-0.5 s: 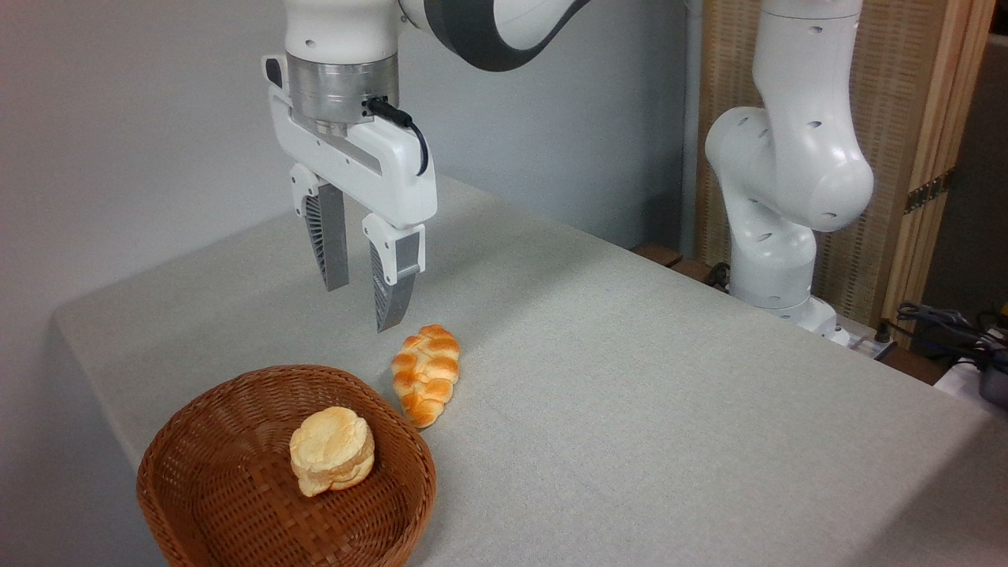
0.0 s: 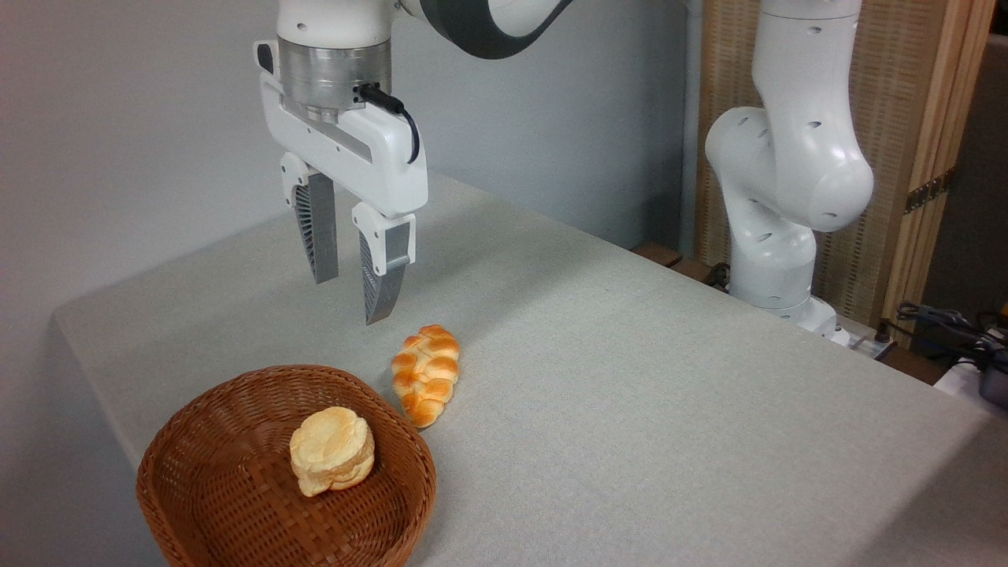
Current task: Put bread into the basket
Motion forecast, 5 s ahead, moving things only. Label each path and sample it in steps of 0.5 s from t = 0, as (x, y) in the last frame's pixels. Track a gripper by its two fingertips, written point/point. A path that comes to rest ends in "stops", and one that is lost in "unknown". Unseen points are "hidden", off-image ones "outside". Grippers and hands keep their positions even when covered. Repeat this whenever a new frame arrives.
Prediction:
braided golden bread loaf: (425, 373) (425, 373) (425, 373) (425, 373) (423, 373) (422, 372) (420, 371) (419, 369) (408, 354) (390, 331) (301, 336)
white robot gripper with grey fingers: (326, 280)/(376, 321) (344, 280)/(393, 319) (361, 280)/(411, 317) (378, 302)/(429, 336) (390, 348)/(445, 374) (397, 367)/(448, 387) (400, 367)/(440, 383) (402, 367)/(433, 379) (393, 352)/(419, 363) (375, 328)/(401, 339) (286, 330)/(315, 347)

